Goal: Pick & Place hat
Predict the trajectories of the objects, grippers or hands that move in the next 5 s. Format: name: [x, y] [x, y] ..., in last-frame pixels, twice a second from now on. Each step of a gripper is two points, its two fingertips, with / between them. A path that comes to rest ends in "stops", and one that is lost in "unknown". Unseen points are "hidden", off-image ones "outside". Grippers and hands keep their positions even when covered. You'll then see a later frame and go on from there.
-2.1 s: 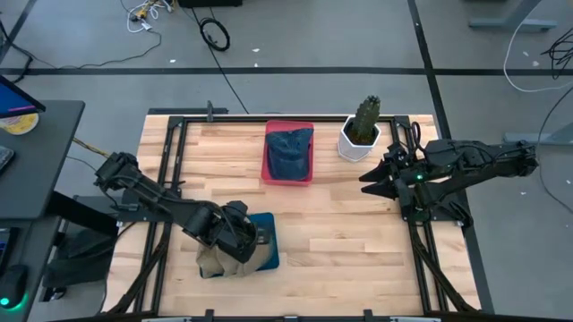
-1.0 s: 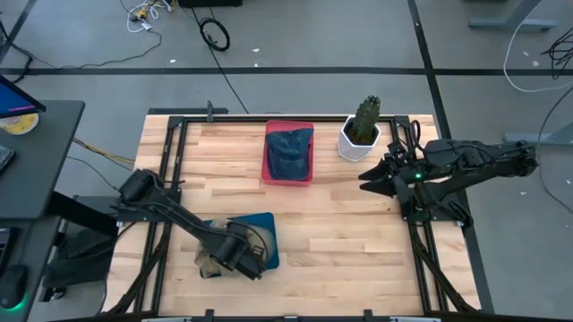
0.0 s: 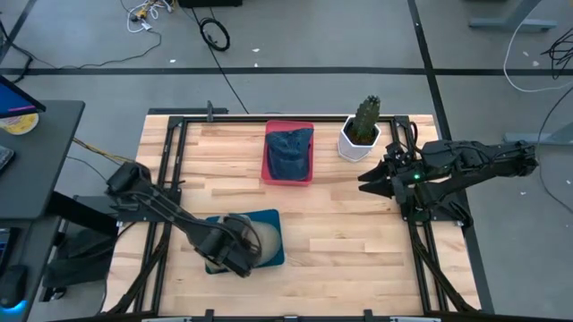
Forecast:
robot's left gripper: [233, 240]/[244, 245] [233, 222]/[245, 228] [254, 198]/[255, 199] [288, 187]/[288, 187] [304, 169]/[304, 169] [283, 168]/[283, 168] [227, 155]/[227, 155] [205, 161]/[205, 161] [200, 166]/[200, 166] [208, 170]/[208, 171] [213, 171]/[213, 171]
robot's right gripper: [359, 188]/[358, 180] [361, 189]/[360, 180] [372, 186]/[372, 184] [371, 177]/[371, 177] [368, 174]/[368, 174] [365, 175]/[365, 175] stops

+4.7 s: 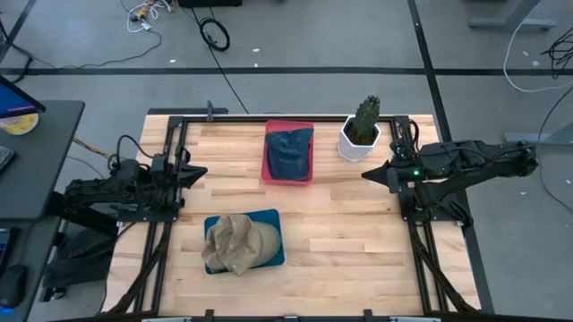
robot's left gripper: [208, 170]/[208, 170] [213, 171]/[213, 171] [224, 186]/[224, 186] stops
robot's right gripper: [362, 176]/[362, 176] [362, 176]/[362, 176] [362, 176]/[362, 176] [368, 175]/[368, 175] [379, 165]/[379, 165] [409, 157]/[409, 157] [402, 167]/[402, 167] [392, 172]/[392, 172] [380, 176]/[380, 176] [368, 181]/[368, 180] [369, 179]/[369, 179]

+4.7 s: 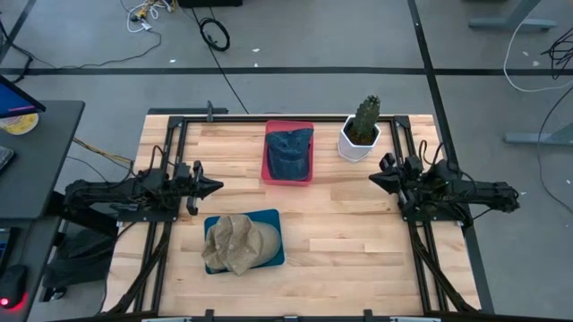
robot's right gripper: [369, 178]/[369, 178] [362, 185]/[361, 185] stops

